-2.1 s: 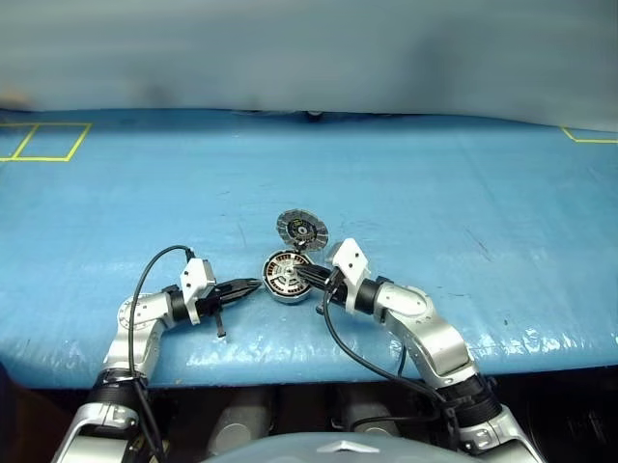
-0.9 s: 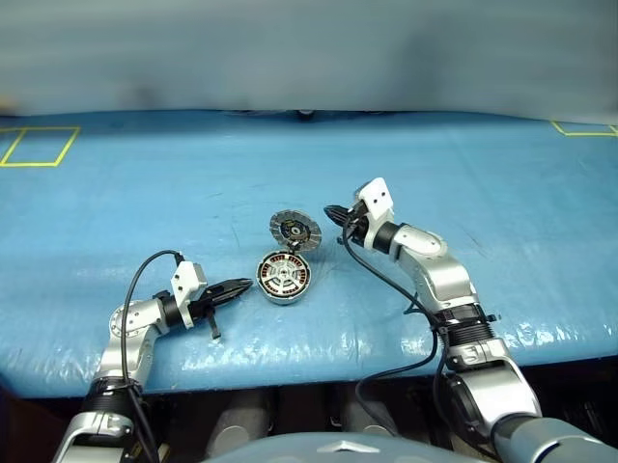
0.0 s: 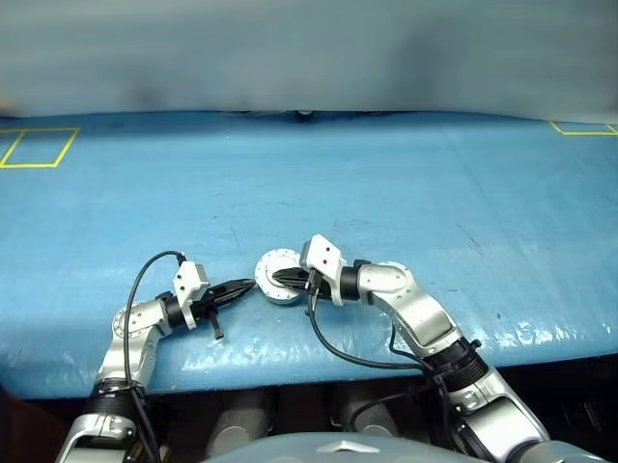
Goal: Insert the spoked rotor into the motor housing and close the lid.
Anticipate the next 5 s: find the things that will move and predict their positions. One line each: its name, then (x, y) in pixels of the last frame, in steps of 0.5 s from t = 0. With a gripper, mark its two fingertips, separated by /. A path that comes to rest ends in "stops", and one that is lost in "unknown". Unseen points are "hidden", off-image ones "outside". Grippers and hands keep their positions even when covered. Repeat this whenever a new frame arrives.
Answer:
left gripper: (254, 280)/(255, 284) (254, 280)/(255, 284) (255, 280)/(256, 284) (257, 280)/(258, 284) (257, 280)/(258, 284) (256, 279)/(257, 283) (251, 275)/(252, 279) (249, 273)/(250, 277) (261, 275)/(263, 279) (264, 273)/(266, 277) (266, 273)/(267, 277)
right gripper: (272, 277)/(274, 273) (278, 269)/(281, 263) (275, 275)/(287, 254) (270, 282)/(290, 250) (271, 282)/(287, 254) (273, 284)/(288, 255) (272, 283)/(287, 255) (272, 283)/(287, 255) (272, 284)/(289, 254) (273, 278)/(295, 248) (284, 260)/(310, 242)

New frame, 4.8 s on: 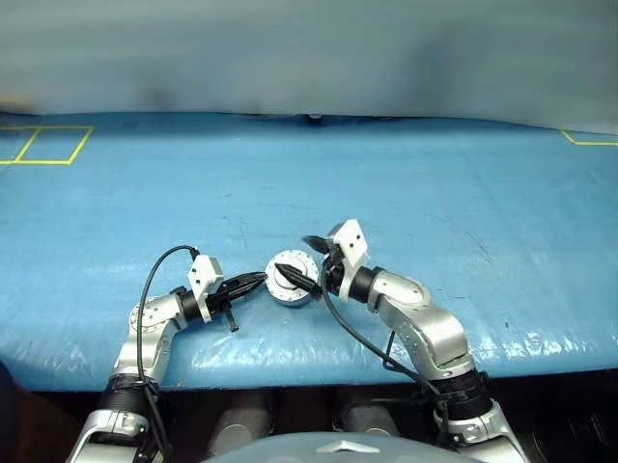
round silver motor housing: (292, 279) (292, 280) (291, 280) (291, 280) (292, 276) (306, 247) (313, 219) (292, 231) (279, 239) (277, 240) (257, 216)
hinged round motor lid: (292, 275) (292, 277) (291, 277) (291, 277) (292, 274) (306, 245) (313, 217) (292, 229) (279, 238) (277, 239) (257, 215)
left gripper: (266, 273)/(267, 277) (266, 274)/(267, 278) (266, 274)/(267, 278) (266, 274)/(267, 278) (262, 267)/(264, 270) (260, 254)/(265, 257) (267, 245)/(274, 251) (276, 234)/(276, 246) (288, 230)/(285, 246) (292, 230)/(288, 246) (271, 204)/(268, 219)
right gripper: (275, 263)/(302, 238) (302, 254)/(325, 249) (315, 265)/(320, 272) (307, 273)/(312, 284) (310, 275)/(313, 285) (325, 249)/(327, 260) (333, 223)/(334, 235) (312, 233)/(316, 244) (300, 241)/(306, 251) (299, 240)/(306, 252) (321, 224)/(326, 238)

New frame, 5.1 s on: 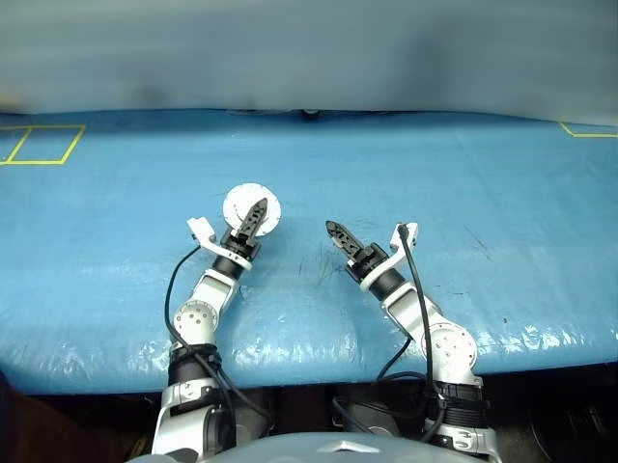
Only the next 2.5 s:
round silver motor housing: (252, 210) (238, 199) (228, 202) (225, 206) stops
hinged round motor lid: (252, 209) (238, 196) (228, 198) (225, 203) stops
left gripper: (266, 198)/(264, 213) (247, 183)/(247, 197) (231, 179)/(235, 199) (220, 187)/(237, 208) (241, 182)/(279, 193) (285, 233)/(306, 266)
right gripper: (326, 221)/(331, 235) (332, 224)/(336, 241) (332, 227)/(336, 243) (333, 231)/(341, 245) (353, 231)/(380, 229) (353, 251)/(383, 236)

